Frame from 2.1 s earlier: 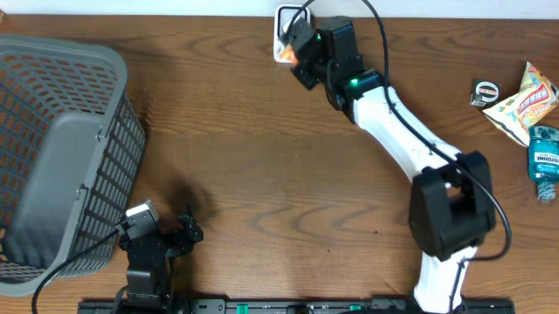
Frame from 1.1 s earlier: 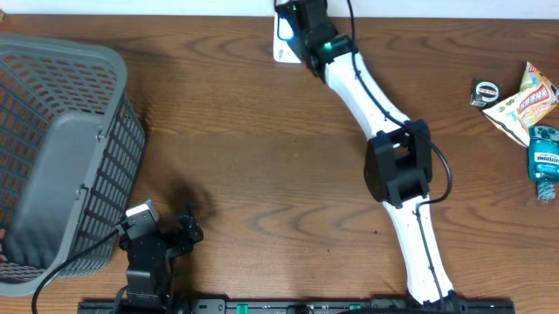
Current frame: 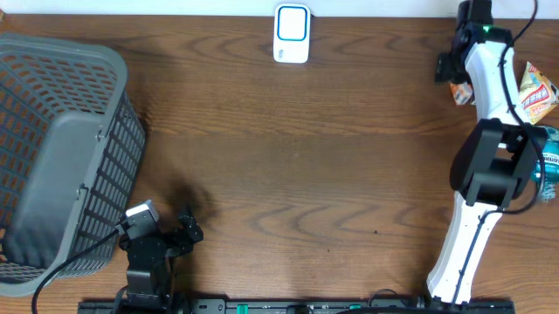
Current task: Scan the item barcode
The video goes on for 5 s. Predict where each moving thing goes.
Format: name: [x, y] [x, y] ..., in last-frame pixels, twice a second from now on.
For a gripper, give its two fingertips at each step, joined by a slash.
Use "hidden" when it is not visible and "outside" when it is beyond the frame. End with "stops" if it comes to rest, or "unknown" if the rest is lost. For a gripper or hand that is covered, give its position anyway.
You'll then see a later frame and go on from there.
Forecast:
robot's left gripper: [146, 218]/[186, 204] [146, 218]/[186, 204] [146, 218]/[186, 204] [146, 218]/[186, 204] [146, 218]/[186, 204] [146, 218]/[186, 204] [146, 218]/[186, 204] [146, 218]/[186, 204] [146, 218]/[186, 204] [141, 205]/[181, 191] [132, 177]/[180, 171]
robot's right gripper: [453, 70]/[497, 75] [471, 3]/[528, 16] [481, 45]/[545, 60] [476, 77]/[538, 96] [459, 99]/[517, 114] [425, 150]/[474, 156] [420, 168]/[466, 175] [417, 174]/[462, 181] stops

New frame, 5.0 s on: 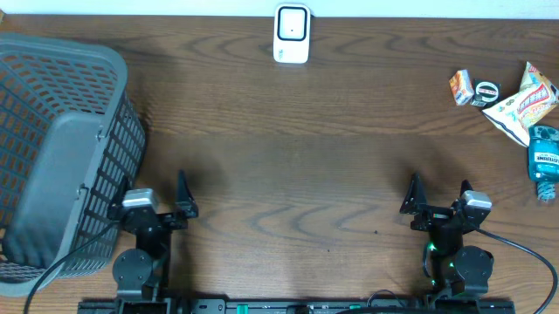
robot's left gripper: [133, 177]/[182, 172] [145, 177]/[193, 179] stops

